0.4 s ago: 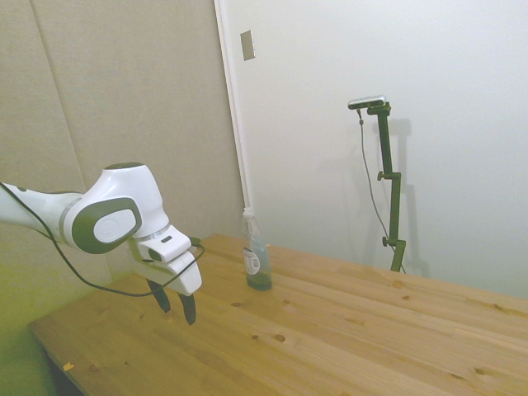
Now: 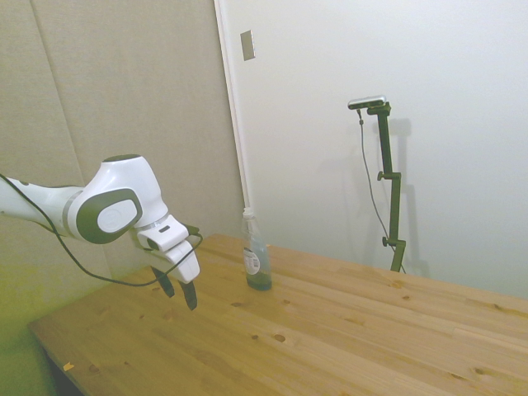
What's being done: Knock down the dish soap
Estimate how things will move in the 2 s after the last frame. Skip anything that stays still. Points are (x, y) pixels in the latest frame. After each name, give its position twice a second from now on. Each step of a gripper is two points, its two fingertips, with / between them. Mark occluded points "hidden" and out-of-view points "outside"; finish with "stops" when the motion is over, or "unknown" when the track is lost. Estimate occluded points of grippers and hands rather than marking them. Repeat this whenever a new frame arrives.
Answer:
gripper: (192, 306)/(172, 295) (209, 265)/(192, 254) (222, 253)/(211, 247) (236, 249)/(232, 247) (253, 246)/(252, 246)

